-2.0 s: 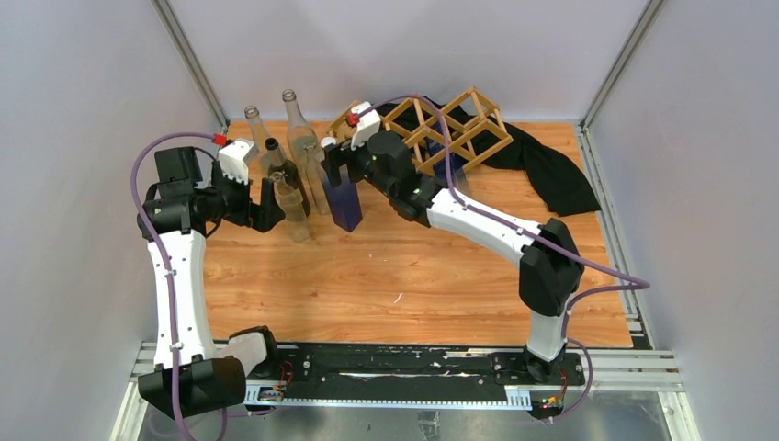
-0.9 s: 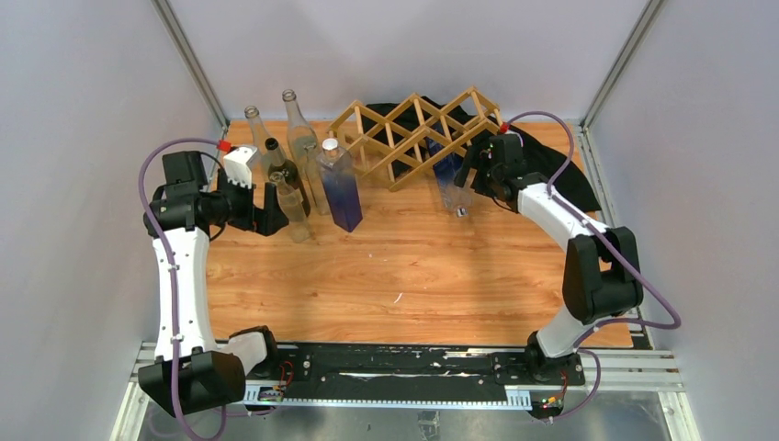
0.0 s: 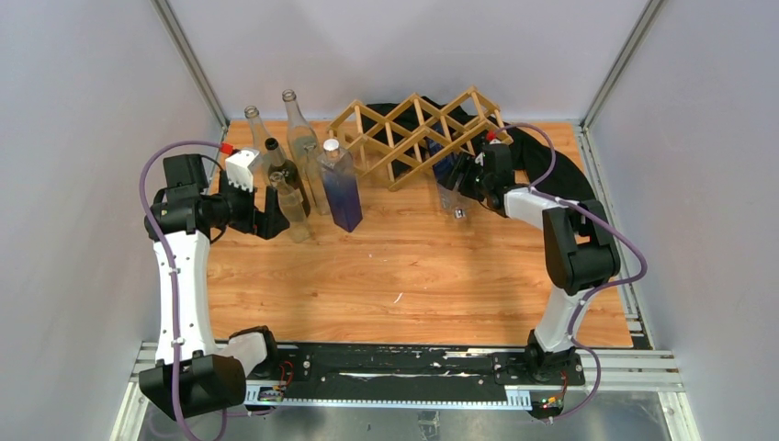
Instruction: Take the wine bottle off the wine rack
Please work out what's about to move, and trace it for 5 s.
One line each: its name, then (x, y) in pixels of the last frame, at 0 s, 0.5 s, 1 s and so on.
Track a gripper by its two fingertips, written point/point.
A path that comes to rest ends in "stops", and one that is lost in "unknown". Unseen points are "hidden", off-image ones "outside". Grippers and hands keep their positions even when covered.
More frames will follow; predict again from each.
blue square glass bottle: (449, 177) (452, 191) (457, 221) (451, 238) (431, 249) (400, 257) (369, 266) (355, 270) (357, 265) (360, 255) (361, 245)
robot's left gripper: (259, 211)/(289, 222) (258, 210)/(289, 222) (271, 205)/(299, 226) (315, 220)/(329, 255) (351, 241)/(351, 280) (355, 245)/(350, 284) (353, 248)/(347, 286) (350, 257)/(346, 284) (354, 265)/(354, 292) (364, 255)/(367, 277) (369, 258)/(370, 278)
robot's right gripper: (442, 182)/(461, 189) (447, 199)/(464, 205) (459, 234)/(474, 242) (455, 246)/(470, 256) (437, 254)/(452, 262) (397, 262)/(412, 267) (369, 269)/(385, 274) (363, 268)/(378, 272) (387, 225)/(404, 224) (403, 215)/(418, 205) (366, 236)/(381, 216)

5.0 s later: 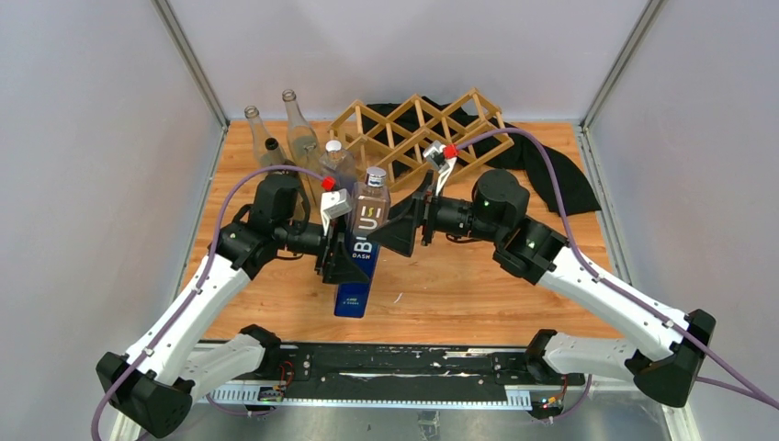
blue square glass bottle: (362, 245) (360, 250) (363, 255) (381, 241) (395, 213) (383, 189) (377, 183) stops
robot's left gripper: (369, 258)/(370, 278) (368, 264)/(367, 285) (366, 270)/(364, 291) (329, 219)/(347, 248) (263, 205)/(297, 220) (258, 206)/(293, 214) (259, 205)/(294, 213) (262, 205)/(296, 213) (263, 206)/(297, 215) (273, 219)/(304, 226) (274, 210)/(306, 217)
robot's right gripper: (366, 236)/(381, 216) (359, 237)/(378, 215) (349, 240)/(357, 223) (375, 233)/(394, 216) (380, 191)/(403, 180) (365, 171)/(388, 162) (362, 165)/(385, 156) (357, 166)/(388, 154) (372, 161)/(403, 148) (501, 203)/(541, 209) (544, 228)/(579, 244)

